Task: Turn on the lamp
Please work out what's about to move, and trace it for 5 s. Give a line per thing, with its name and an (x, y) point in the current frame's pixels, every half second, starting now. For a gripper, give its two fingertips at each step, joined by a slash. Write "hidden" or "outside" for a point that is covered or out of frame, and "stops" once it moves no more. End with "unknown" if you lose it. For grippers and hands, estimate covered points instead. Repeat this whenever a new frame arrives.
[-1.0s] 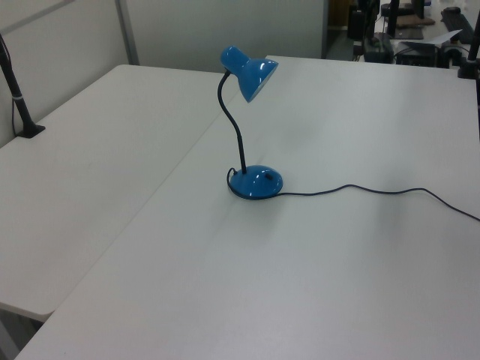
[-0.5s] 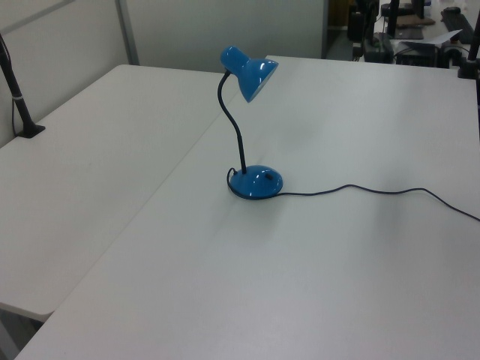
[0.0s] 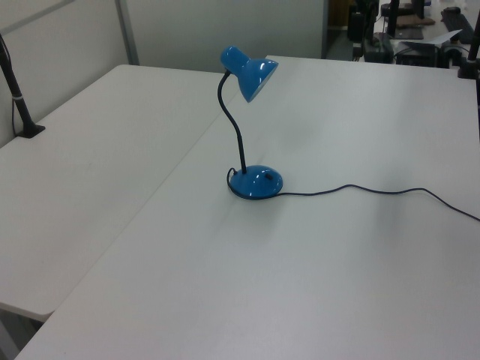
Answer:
gripper: (368, 39)/(358, 56) (364, 49)/(360, 57) (362, 54)/(362, 54) (351, 62)/(351, 62) (314, 104)/(314, 104) (289, 136)/(288, 136) (280, 156)/(280, 156) (274, 167)/(274, 167) (269, 171)/(269, 171) stops

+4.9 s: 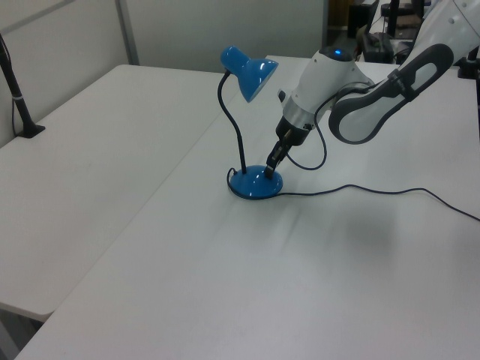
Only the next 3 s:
gripper: (268, 173)/(268, 173) (265, 173)/(265, 173) (266, 172)/(266, 172) (310, 151)/(310, 152) (344, 103)/(342, 106) (361, 63)/(349, 77) (363, 58)/(351, 73)

